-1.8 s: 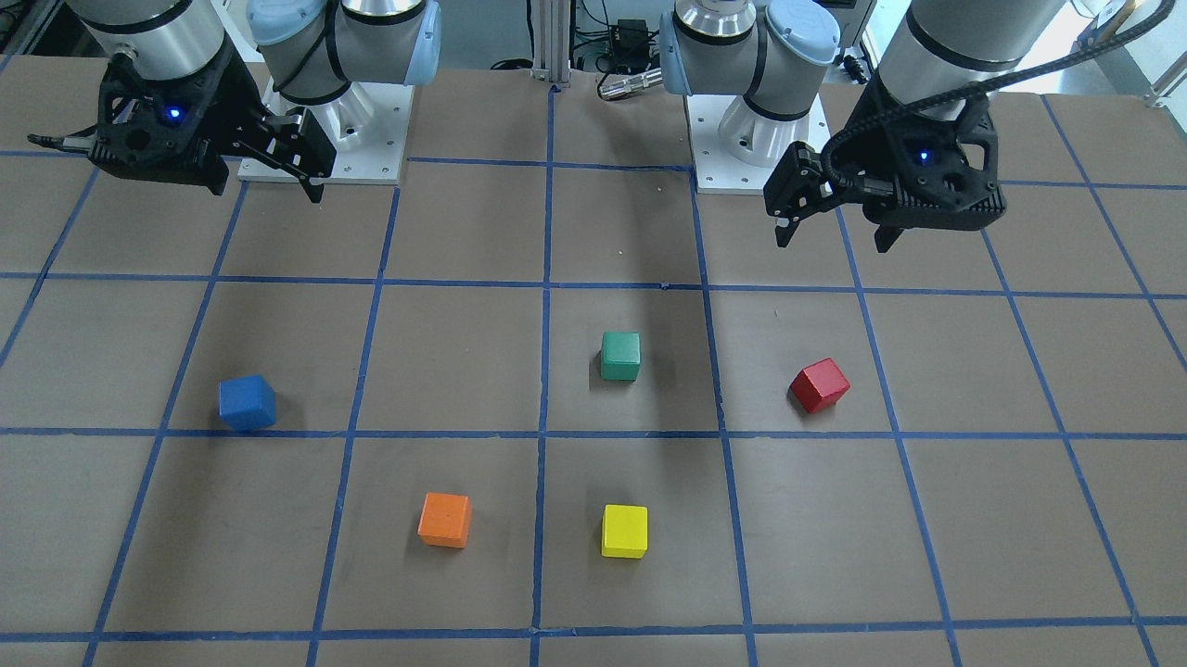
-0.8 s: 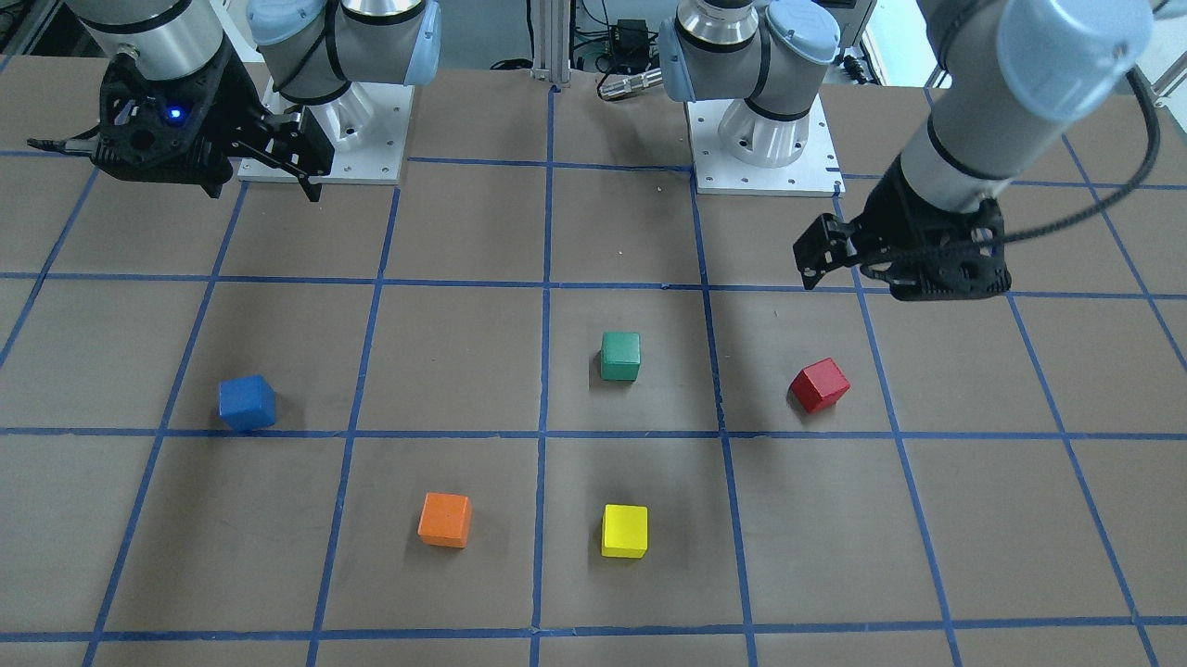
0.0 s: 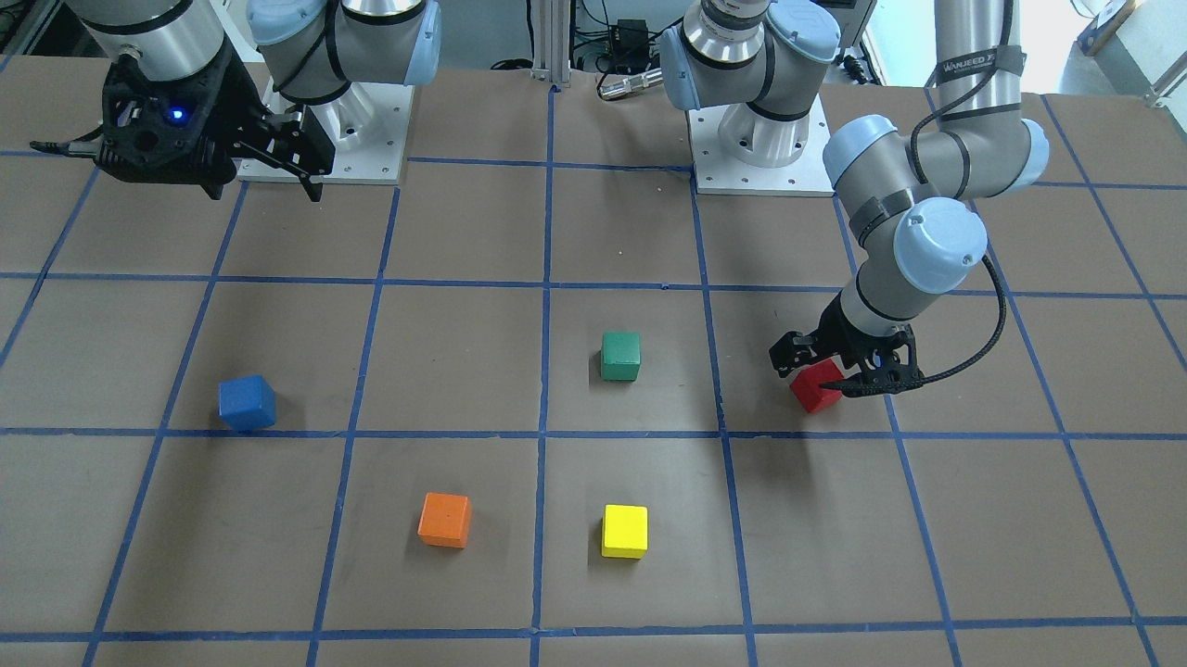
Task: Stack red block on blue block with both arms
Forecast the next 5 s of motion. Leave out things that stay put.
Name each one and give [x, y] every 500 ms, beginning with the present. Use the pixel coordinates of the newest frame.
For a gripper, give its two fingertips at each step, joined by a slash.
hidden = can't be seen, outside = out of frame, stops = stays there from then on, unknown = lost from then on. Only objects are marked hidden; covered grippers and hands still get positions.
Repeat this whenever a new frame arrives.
red block: [820, 385] [821, 390] [725, 396] [618, 402] [544, 417] [533, 421] stops
robot's left gripper: [843, 361]/[785, 370] [842, 383]/[800, 389] [794, 387]/[756, 389] [638, 396]/[598, 394] [563, 409]/[523, 407] [603, 427]/[529, 423] [820, 341]/[730, 331] [868, 252]/[776, 243] [845, 264]/[756, 256] [841, 262]/[751, 252] [827, 268]/[738, 258]
robot's right gripper: [315, 195]/[224, 193] [314, 195]/[223, 194] [307, 196]/[216, 194] [294, 198]/[202, 197] [293, 197]/[202, 197] [293, 198]/[202, 198] [292, 199]/[200, 198] [286, 199]/[193, 200] [285, 199]/[194, 200] [285, 203]/[193, 203] [295, 247]/[204, 246]

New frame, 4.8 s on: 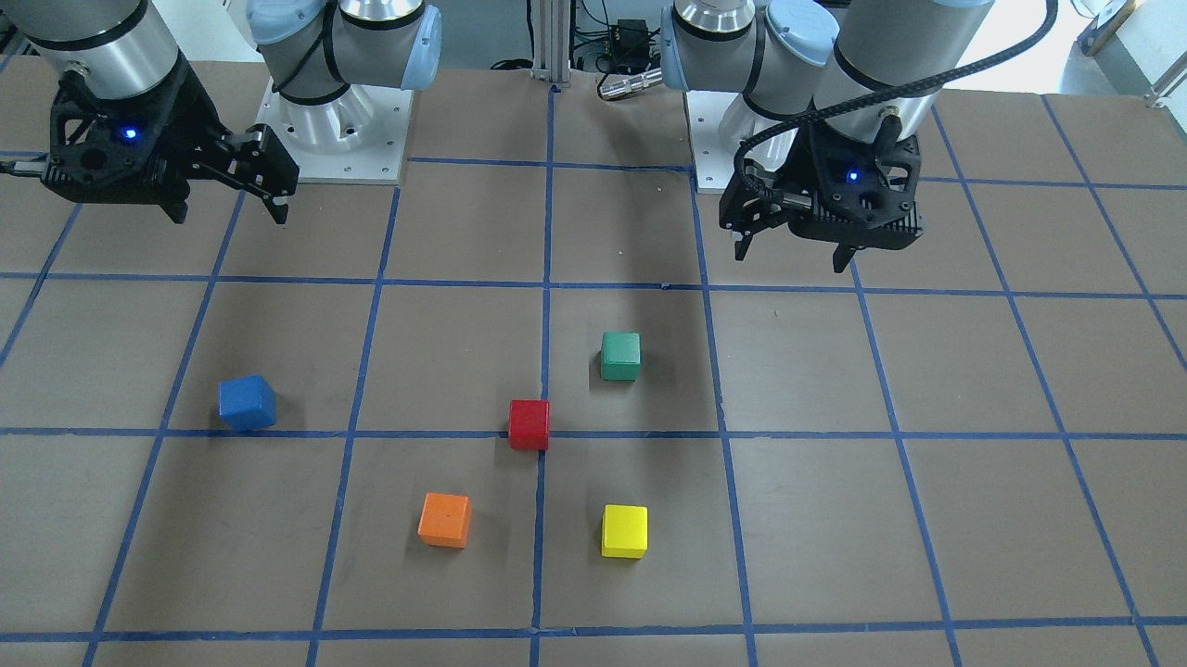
red block: [529, 424] [529, 424] [529, 424] [529, 424] [529, 424] [529, 424] [529, 424] [474, 414] [418, 404] [325, 387] [222, 367]
robot's right gripper: [281, 219]/[189, 218] [351, 300]/[264, 302] [473, 371]/[392, 374] [519, 401]/[444, 399] [551, 418]/[481, 416] [559, 429]/[492, 426] [560, 429]/[498, 426] [554, 424]/[515, 423] [461, 410]/[417, 405] [297, 383]/[251, 381] [236, 364]/[190, 369]

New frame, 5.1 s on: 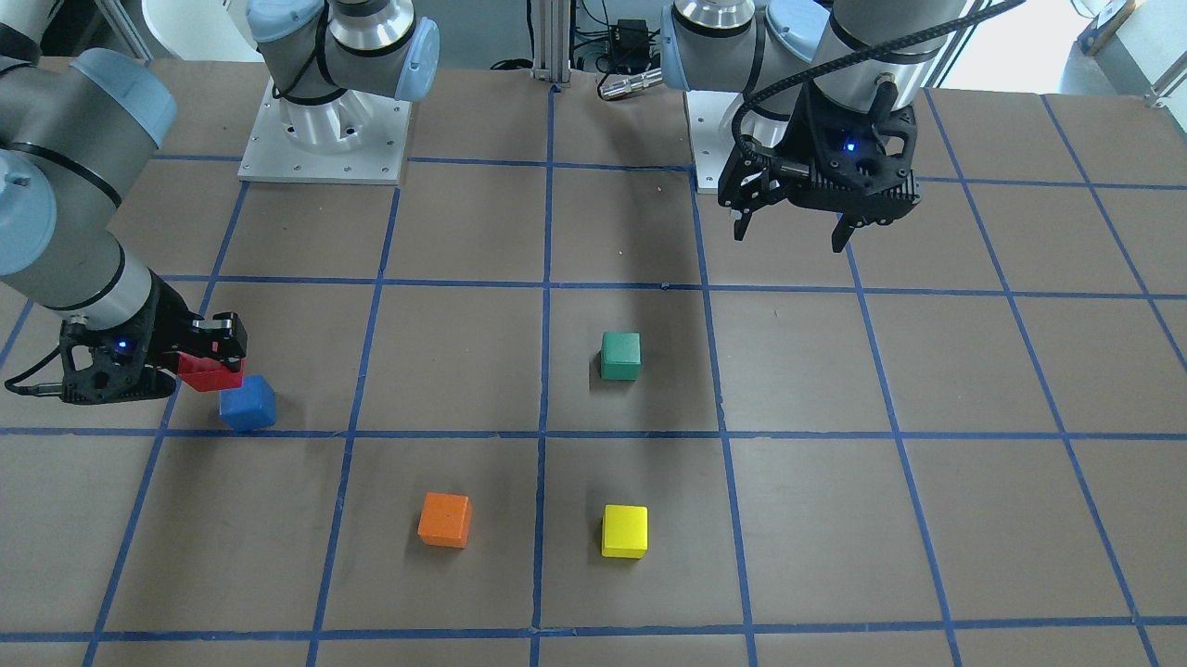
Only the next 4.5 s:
red block: [210, 365] [216, 373] [223, 382] [228, 385] stops
robot's right gripper: [236, 366]/[190, 371] [245, 380]/[200, 386] [247, 384]/[202, 389] [250, 385]/[205, 391] [253, 385]/[207, 391] [257, 382]/[185, 389] [238, 321]/[156, 323] [285, 258]/[197, 254] [353, 242]/[270, 239] [344, 240]/[259, 230]

